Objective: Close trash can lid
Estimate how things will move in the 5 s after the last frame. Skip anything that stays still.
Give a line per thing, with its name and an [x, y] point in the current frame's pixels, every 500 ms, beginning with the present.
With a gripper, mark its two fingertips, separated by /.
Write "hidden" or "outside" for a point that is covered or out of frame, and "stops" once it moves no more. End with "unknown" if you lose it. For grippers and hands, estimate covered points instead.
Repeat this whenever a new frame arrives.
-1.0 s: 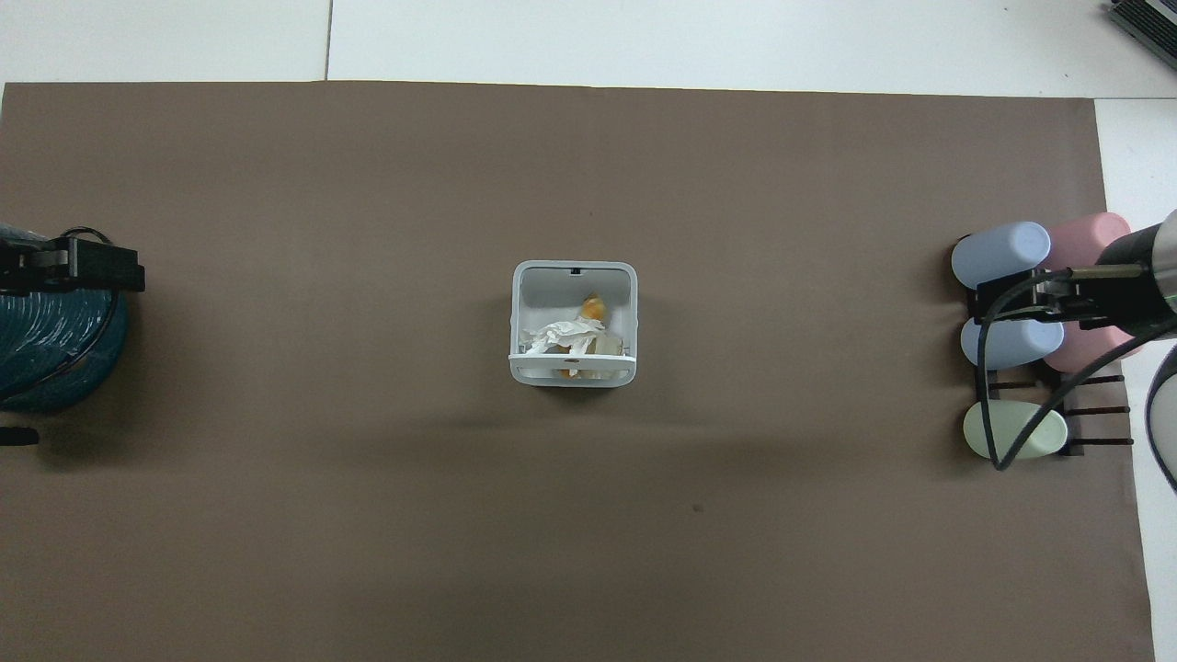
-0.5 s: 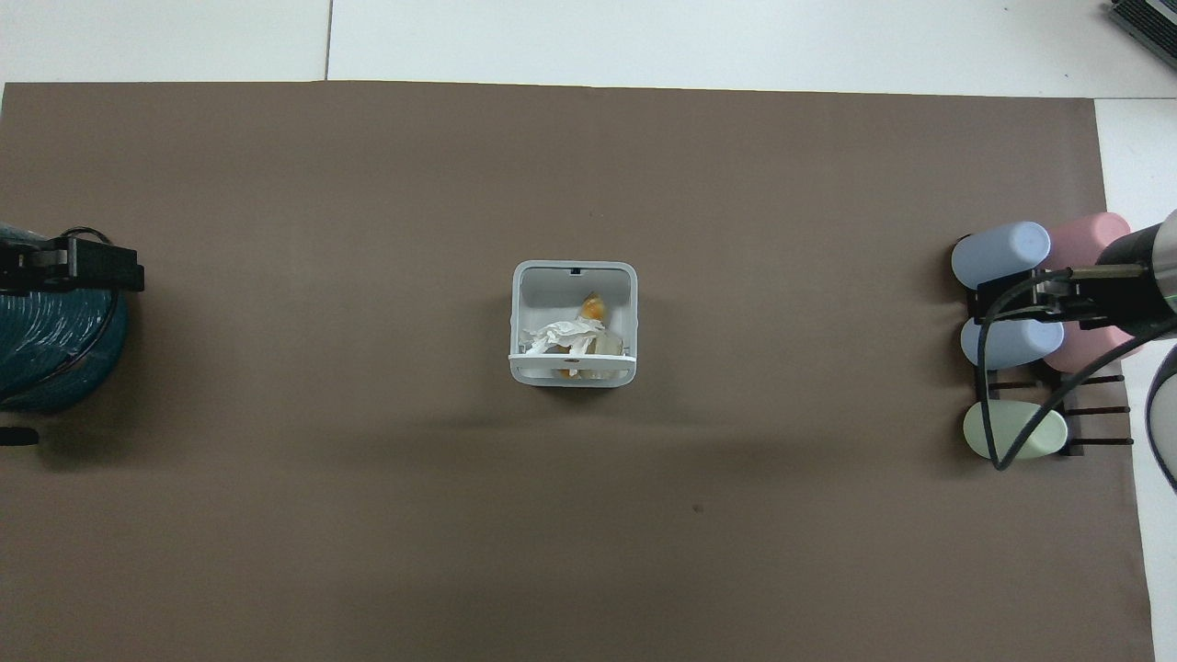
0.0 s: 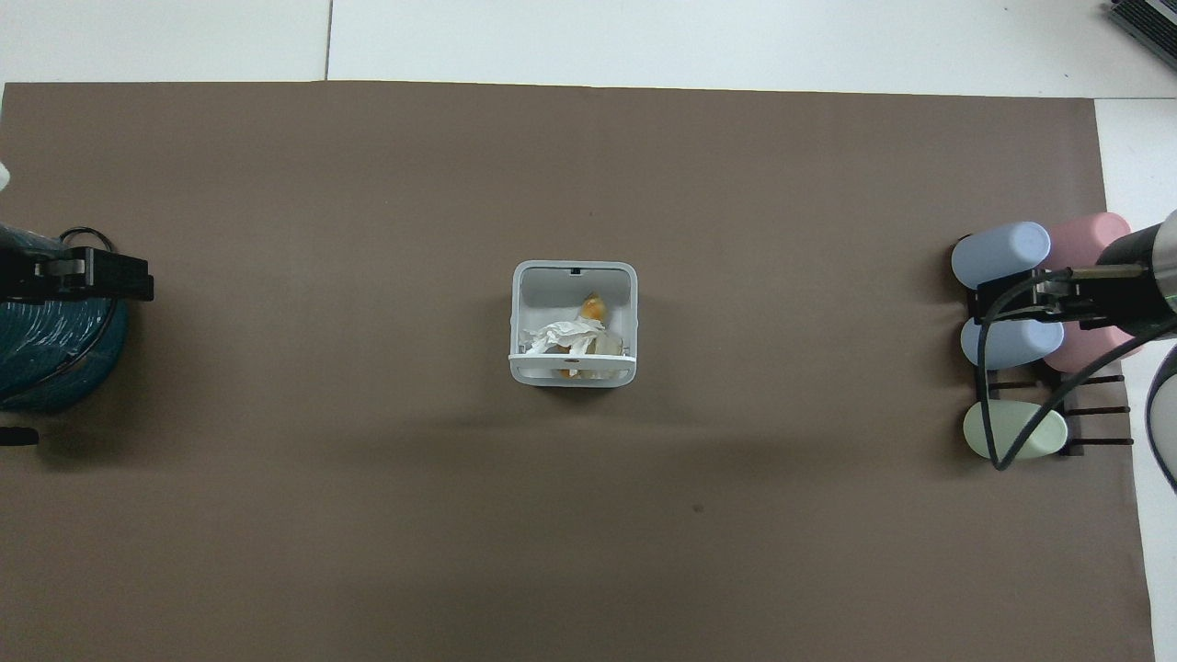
white trash can lid: [574, 368] [574, 368] [574, 368] [574, 367] [574, 340] [574, 328] stops
robot's left gripper: [142, 286]/[39, 290] [247, 335]/[212, 337] [384, 372]/[365, 373] [493, 386]/[475, 387] [531, 330]/[514, 334] [535, 281]/[519, 287] [545, 284]/[530, 290] [555, 278]/[544, 282] [561, 266]/[549, 270] [568, 266]/[557, 270] [584, 261]/[573, 265]

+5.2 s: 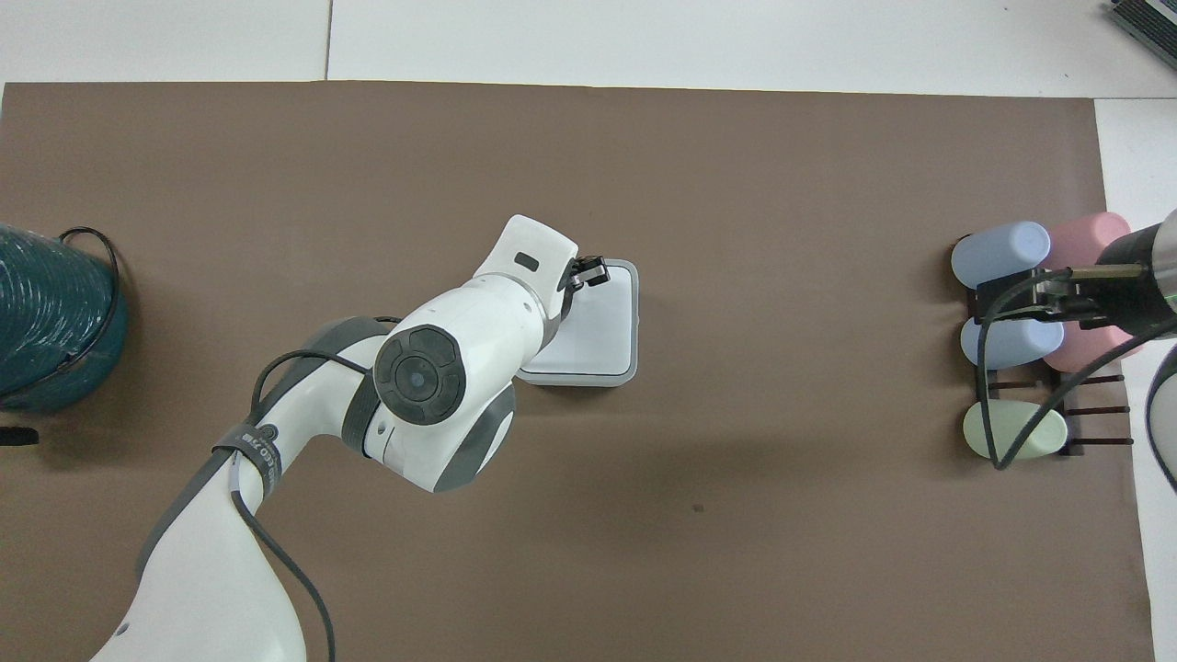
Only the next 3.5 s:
robot's left gripper: [583, 261]/[573, 264] [582, 263]/[572, 267] [578, 268]/[567, 272] [520, 271]/[507, 274] [303, 266]/[286, 268] [152, 307]/[103, 310] [164, 296]/[59, 300] [169, 271]/[64, 273]

